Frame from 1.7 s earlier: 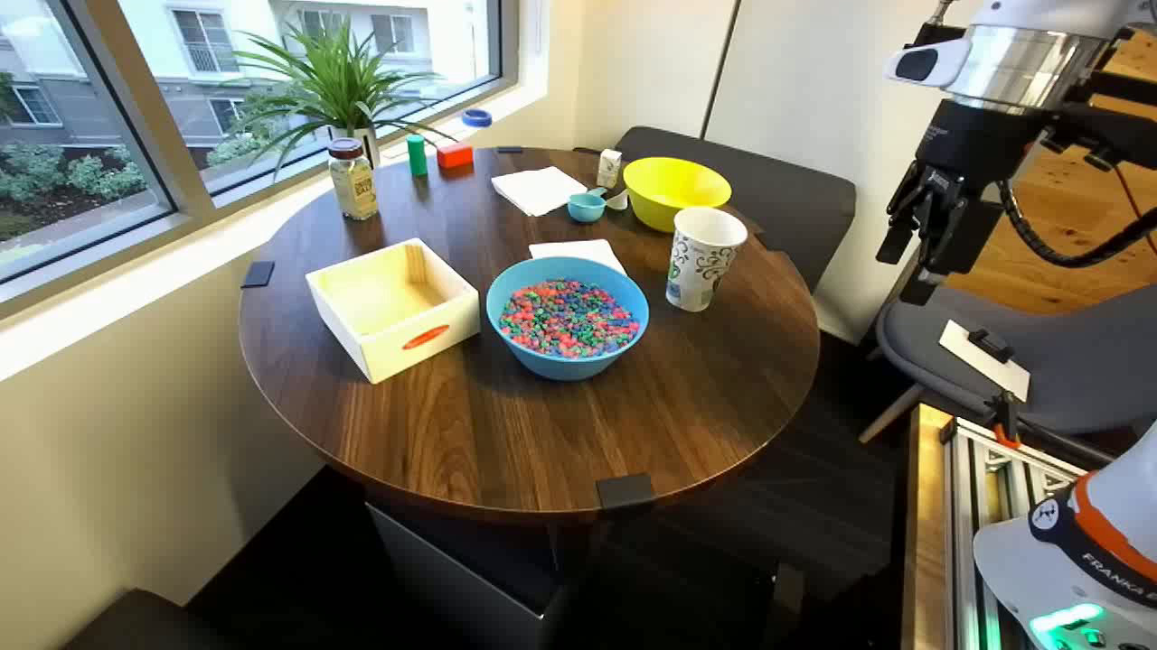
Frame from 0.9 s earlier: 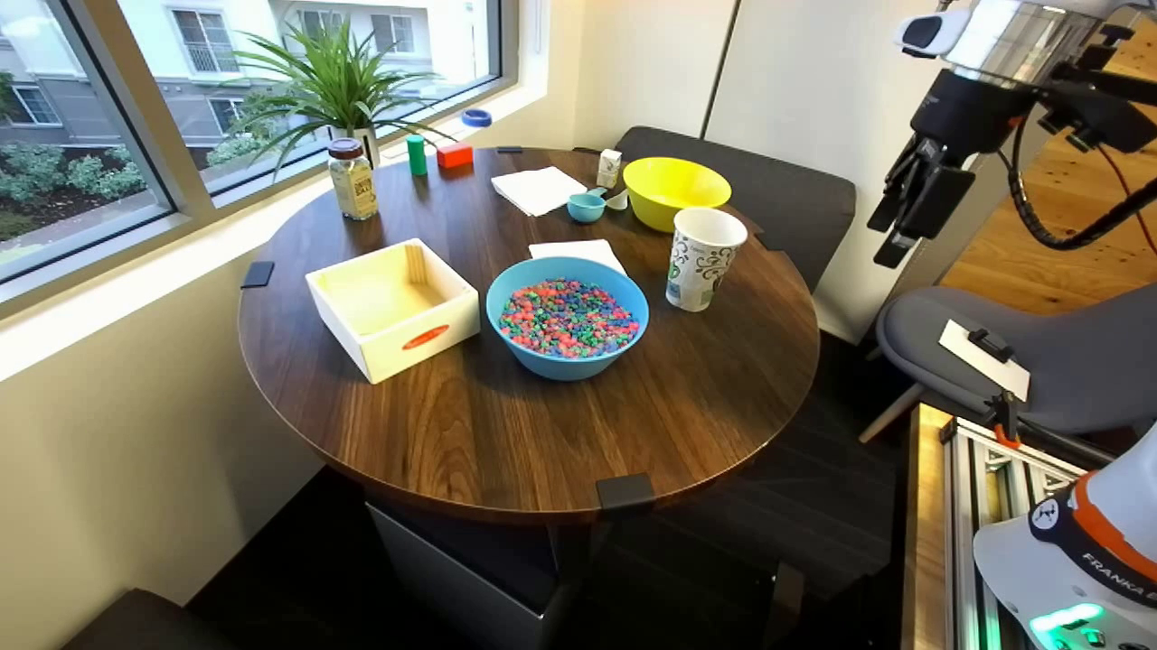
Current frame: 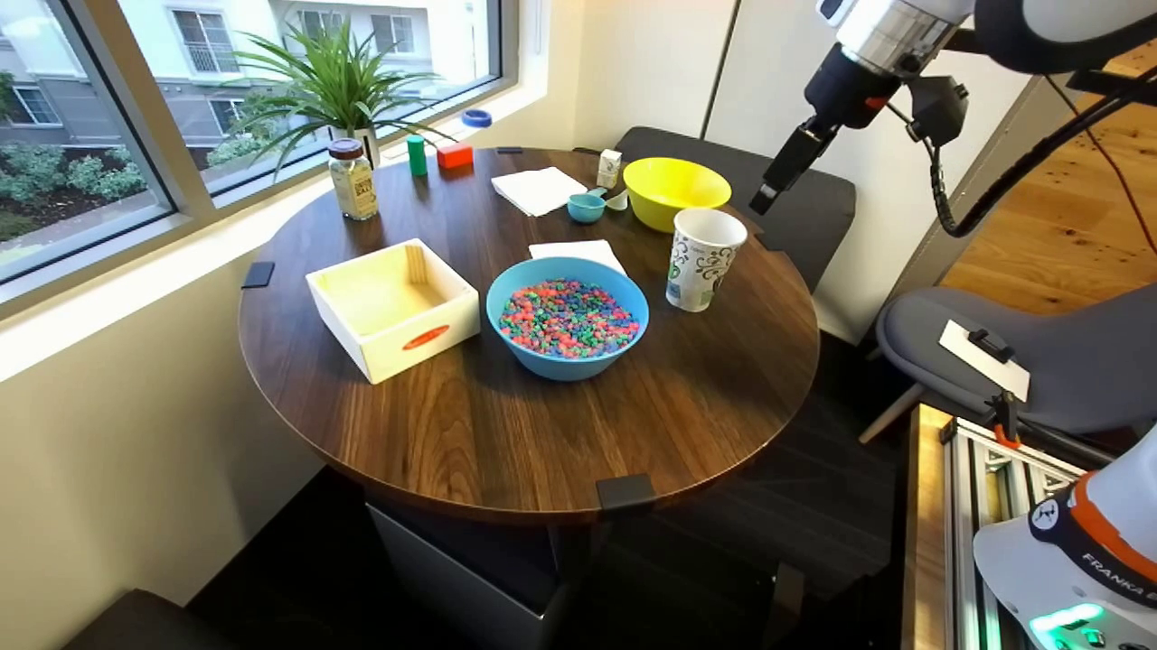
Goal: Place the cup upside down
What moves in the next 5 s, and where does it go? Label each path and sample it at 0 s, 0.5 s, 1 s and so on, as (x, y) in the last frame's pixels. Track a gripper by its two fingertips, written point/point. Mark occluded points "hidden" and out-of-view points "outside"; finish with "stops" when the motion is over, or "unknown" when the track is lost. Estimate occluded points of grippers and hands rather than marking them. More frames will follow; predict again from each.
white patterned paper cup: (701, 258) (701, 258) (707, 257) (713, 246) (723, 242) (735, 242) (739, 244) (733, 252) (722, 263) (711, 274) (701, 279)
gripper: (780, 186)/(757, 210) (755, 203)/(733, 226) (732, 223)/(723, 231) (723, 213)/(723, 215) (733, 209)/(732, 211) (735, 214)/(734, 217) (746, 211)/(746, 213) (724, 217)/(723, 219) (715, 211)/(710, 238) (720, 196)/(706, 255) (721, 205)/(701, 259)

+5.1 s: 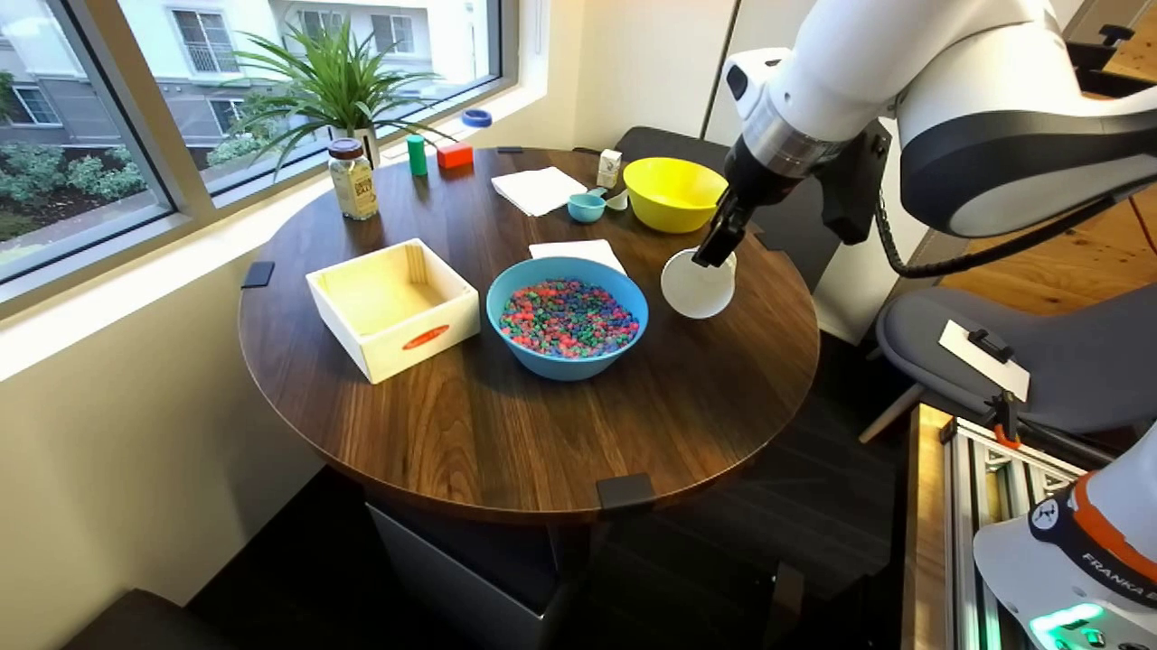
white patterned paper cup: (700, 280) (691, 283) (673, 271) (653, 256) (633, 242) stops
gripper: (720, 207)/(700, 259) (718, 222)/(692, 262) (728, 214)/(695, 243) (730, 215)/(694, 240) (734, 204)/(684, 209) (726, 206)/(669, 193) (705, 212)/(648, 189) (691, 225)/(636, 197) (690, 232)/(637, 203) (687, 247)/(637, 218) (682, 255)/(635, 224)

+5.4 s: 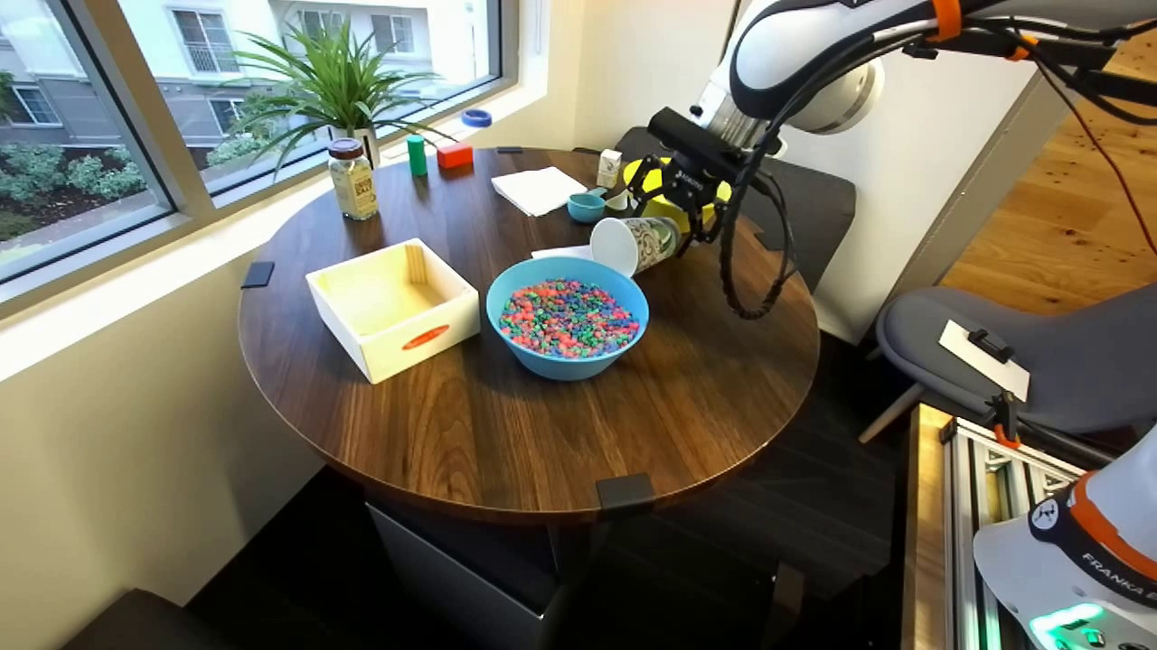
white patterned paper cup: (634, 244) (628, 240) (630, 232) (642, 212) (670, 211) (690, 215) (696, 229) (701, 249) (705, 269) stops
gripper: (679, 256)/(634, 226) (667, 249)/(636, 227) (668, 232)/(634, 211) (678, 193)/(639, 176) (700, 181)/(657, 173) (719, 171)/(673, 172) (722, 189)/(677, 192) (727, 196)/(676, 199) (730, 191)/(664, 195) (726, 169)/(657, 166) (752, 154)/(681, 146)

